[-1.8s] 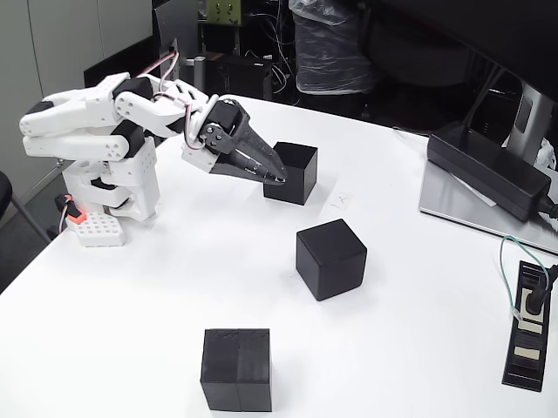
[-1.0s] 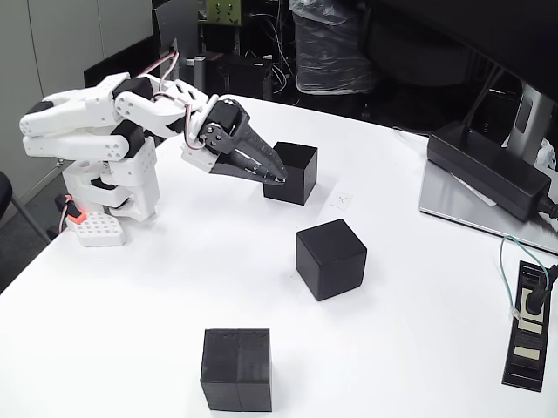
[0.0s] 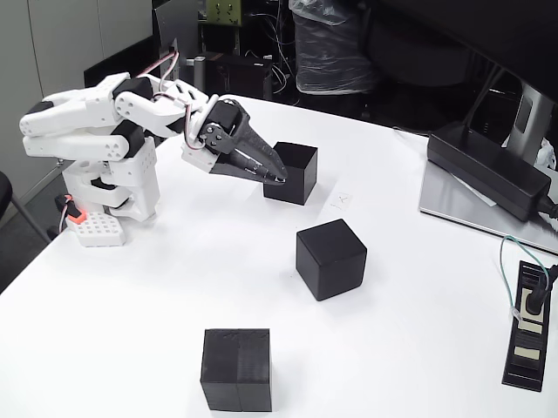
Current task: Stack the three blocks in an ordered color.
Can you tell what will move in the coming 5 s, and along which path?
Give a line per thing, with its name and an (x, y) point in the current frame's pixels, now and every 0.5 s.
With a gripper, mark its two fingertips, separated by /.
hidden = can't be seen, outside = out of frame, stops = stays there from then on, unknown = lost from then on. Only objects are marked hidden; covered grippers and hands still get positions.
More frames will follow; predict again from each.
smooth black cube: (331, 259) (331, 259) (331, 259) (331, 259) (331, 259) (331, 259) (331, 259) (331, 259) (331, 259) (329, 260) (325, 249)
gripper: (287, 181)/(288, 180) (287, 181)/(288, 180) (288, 177)/(308, 147) (268, 132)/(291, 90) (268, 133)/(300, 97) (280, 180)/(325, 156) (294, 238)/(339, 221) (300, 245)/(356, 225) (299, 246)/(360, 225) (307, 277)/(366, 261) (304, 262)/(347, 249)

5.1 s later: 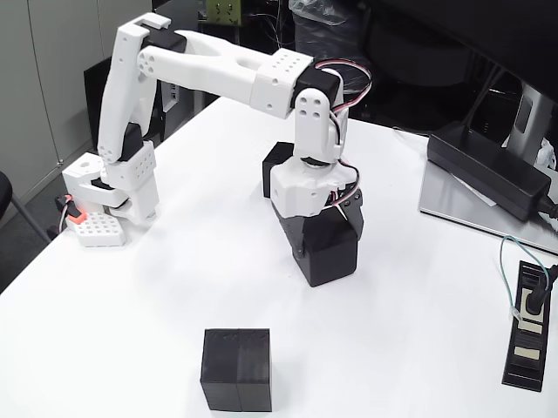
smooth black cube: (324, 246) (320, 191) (316, 136) (289, 126) (286, 130) (282, 123) (285, 127) (290, 134) (295, 142) stops
gripper: (303, 259)/(346, 246) (318, 220)/(363, 205) (325, 132)/(355, 110) (282, 138)/(309, 119) (276, 142)/(304, 123) (273, 135)/(300, 117) (278, 142)/(304, 126) (281, 148)/(310, 131) (283, 154)/(317, 136) stops

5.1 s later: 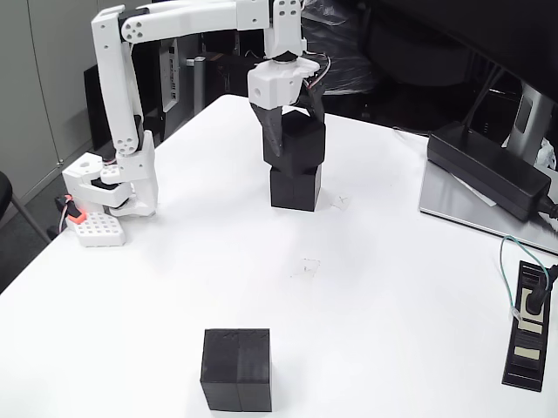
textured black cube: (236, 369) (236, 369) (236, 369) (236, 369) (236, 369) (236, 369) (236, 369) (234, 371) (255, 364) (313, 292) (357, 98)
gripper: (282, 155)/(317, 137) (289, 149)/(340, 122) (293, 153)/(367, 123) (219, 234)/(334, 222) (168, 295)/(285, 293) (188, 343)/(301, 343) (202, 358)/(301, 357) (206, 372)/(287, 371) (210, 374)/(275, 376) (281, 306)/(346, 300) (326, 125)/(385, 86)

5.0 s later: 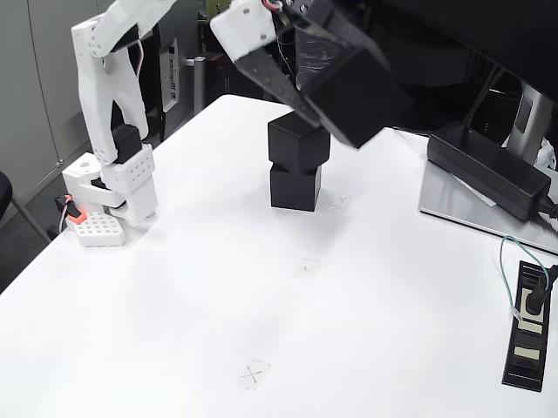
textured black cube: (357, 98) hidden hidden (283, 42) (306, 62) (316, 58) (309, 65) (302, 71) (290, 102) (296, 89) (299, 85)
gripper: (326, 125)/(385, 86) outside outside (280, 62)/(289, 34) (305, 81)/(310, 51) (316, 80)/(320, 48) (331, 65)/(336, 28) (308, 88)/(311, 52) (294, 121)/(294, 94) (300, 104)/(298, 80) (311, 108)/(307, 83)

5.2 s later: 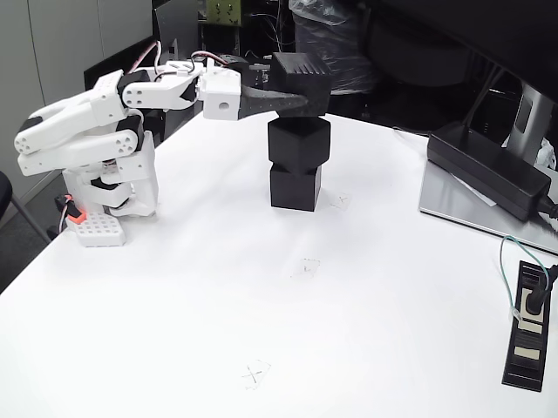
textured black cube: (300, 84) (298, 95) (298, 98) stops
gripper: (309, 99)/(301, 76) (306, 110)/(299, 86) (304, 115)/(297, 91) (302, 116)/(294, 87) (302, 83)/(293, 57) (290, 36)/(291, 13) (292, 60)/(295, 41) (299, 141)/(299, 141) (293, 168)/(293, 168) (279, 191)/(279, 191) (275, 195)/(275, 195)

